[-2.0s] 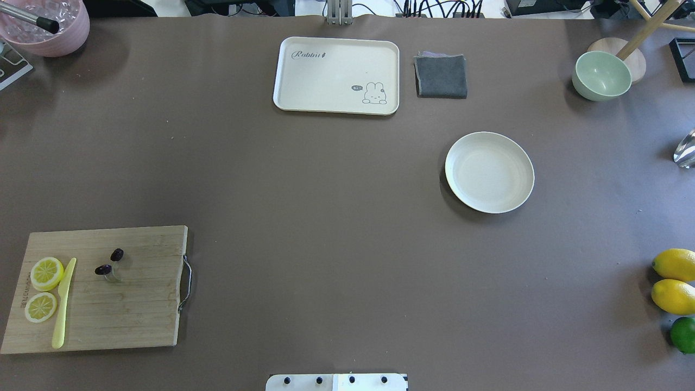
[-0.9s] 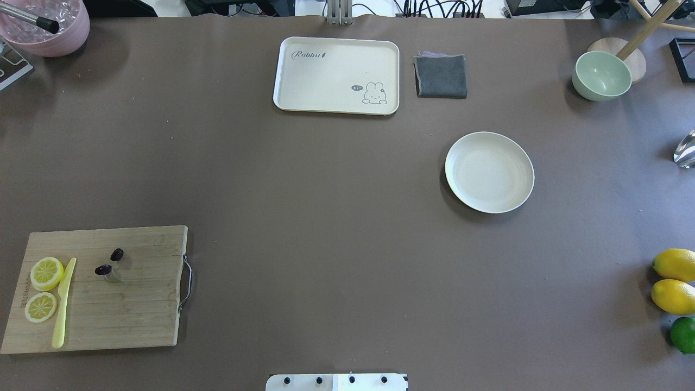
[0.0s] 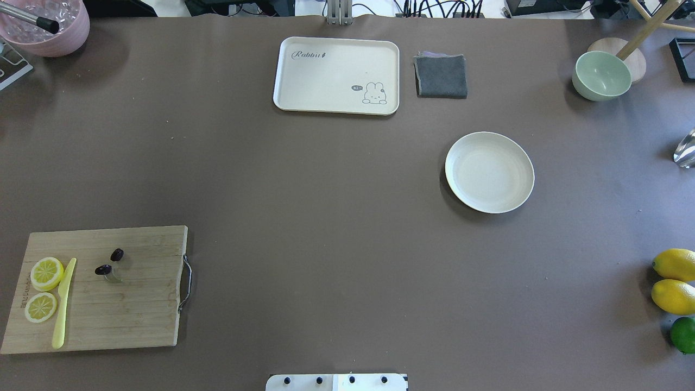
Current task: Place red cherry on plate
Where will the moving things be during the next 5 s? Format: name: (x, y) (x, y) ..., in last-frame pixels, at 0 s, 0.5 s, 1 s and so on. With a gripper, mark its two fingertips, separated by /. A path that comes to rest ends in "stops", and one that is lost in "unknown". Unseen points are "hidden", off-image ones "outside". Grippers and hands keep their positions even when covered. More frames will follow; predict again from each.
round cream plate: (490, 172) (490, 172) (490, 172) (490, 172) (475, 184) (410, 176) (327, 195) (322, 199) (318, 203) stops
robot's left gripper: outside outside outside outside outside outside outside outside outside (16, 155)/(59, 161) (51, 215)/(93, 225)
robot's right gripper: outside (623, 153)/(661, 152) (545, 173)/(579, 175) (513, 182)/(532, 184) (512, 181)/(514, 181) (451, 178)/(453, 179) (373, 199)/(375, 200) (355, 202)/(368, 205) (379, 158)/(417, 168) (504, 121)/(546, 123) (624, 117)/(666, 111)

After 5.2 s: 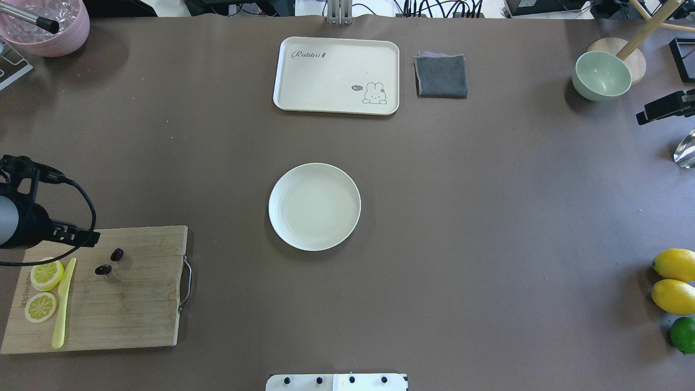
pair of dark red cherries: (111, 264) (111, 264) (111, 264) (110, 264) (112, 264) (144, 252) (220, 227) (290, 210) (305, 218) (303, 226) (303, 226)
robot's left gripper: (62, 228)/(101, 239) (92, 257)/(111, 264) (100, 264)/(117, 271) (105, 268)/(117, 273) (111, 269)/(114, 270) (153, 251)/(157, 252) (242, 221)/(245, 221) (294, 209)/(299, 208) (290, 206)/(314, 202) (220, 163)/(263, 160) (41, 82)/(92, 94)
robot's right gripper: (639, 119)/(681, 111) (646, 120)/(689, 111) (646, 120)/(689, 112) (646, 120)/(689, 112) (646, 121)/(689, 113) (649, 124)/(691, 116) (649, 124)/(692, 117) (655, 128)/outside (688, 150)/outside outside outside

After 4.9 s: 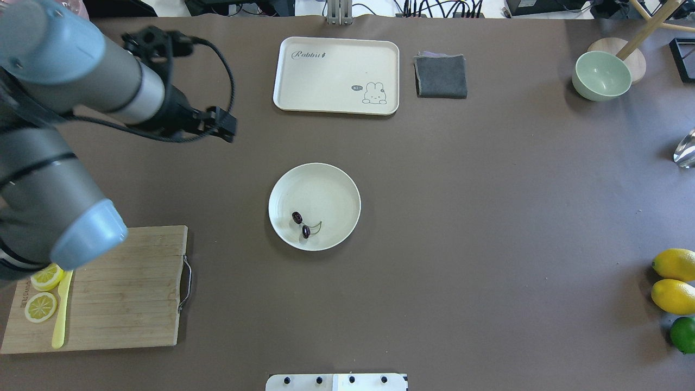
robot's left gripper: (94, 100)/(144, 108) outside outside outside outside outside outside outside stops

